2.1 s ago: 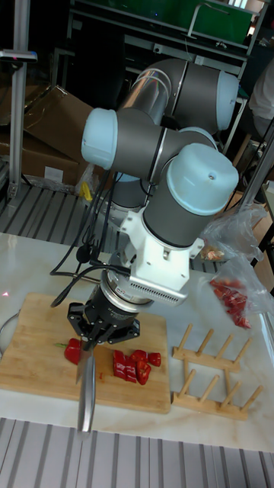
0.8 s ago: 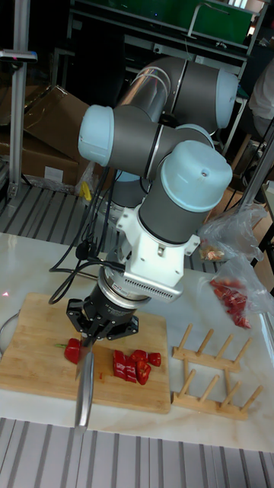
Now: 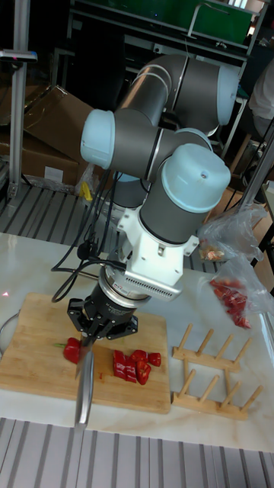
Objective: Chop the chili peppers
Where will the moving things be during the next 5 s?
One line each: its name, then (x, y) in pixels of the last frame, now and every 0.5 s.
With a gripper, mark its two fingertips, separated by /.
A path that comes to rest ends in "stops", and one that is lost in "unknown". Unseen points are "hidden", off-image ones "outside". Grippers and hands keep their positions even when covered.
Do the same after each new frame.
steel kitchen knife: (85, 372) (86, 372) (86, 373) (85, 373) (83, 372) (80, 372) (79, 373) (80, 374) (80, 375) (78, 377) (77, 379)
red chili pepper with green stem: (77, 352) (76, 352) (76, 352) (76, 352) (74, 352) (73, 351) stops
black two-finger gripper: (83, 345)/(87, 346) (84, 345)/(88, 346) (85, 345)/(89, 347) (84, 345)/(88, 347) (82, 345)/(86, 346) (79, 344)/(83, 345) (79, 345)/(83, 346) (79, 345)/(83, 347) (79, 346)/(83, 347) (78, 348)/(82, 350) (77, 351)/(81, 352)

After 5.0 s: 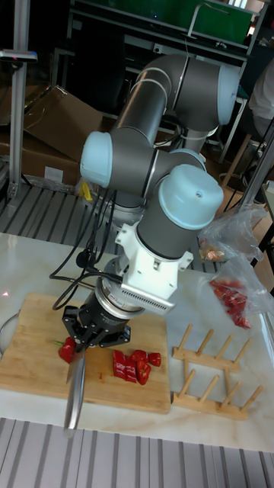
steel kitchen knife: (77, 379) (84, 380) (92, 382) (95, 383) (97, 385) stops
red chili pepper with green stem: (71, 352) (77, 354) (83, 356) (86, 357) stops
black two-finger gripper: (77, 351)/(81, 352) (82, 353)/(86, 353) (88, 354)/(92, 355) (90, 356)/(94, 356) (90, 358)/(94, 358) stops

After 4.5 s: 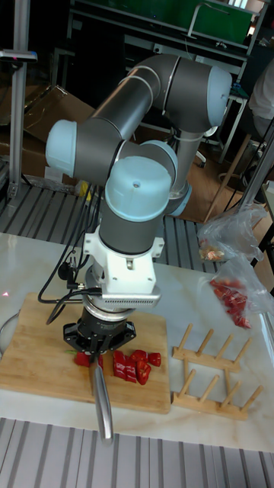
steel kitchen knife: (99, 387) (99, 386) (99, 385) (99, 385) (99, 390) (101, 397) (103, 404) (106, 403) (110, 390) (114, 379) (119, 372)
black two-finger gripper: (91, 362)/(95, 362) (91, 360)/(95, 360) (91, 359)/(94, 359) (90, 359)/(94, 359) (91, 364)/(95, 364) (93, 369)/(97, 370) (96, 375)/(99, 376) (99, 374)/(102, 375) (102, 362)/(106, 363) (106, 352)/(110, 353) (110, 347)/(115, 348)

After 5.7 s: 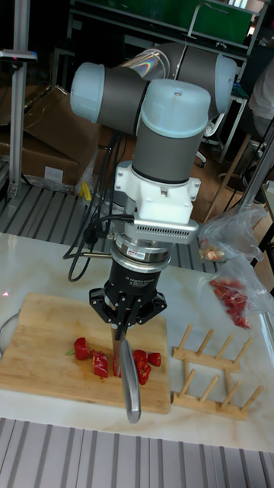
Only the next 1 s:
steel kitchen knife: (125, 362) (131, 354) (130, 354)
black two-finger gripper: (117, 339)/(121, 340) (122, 331)/(127, 332) (122, 331)/(126, 332)

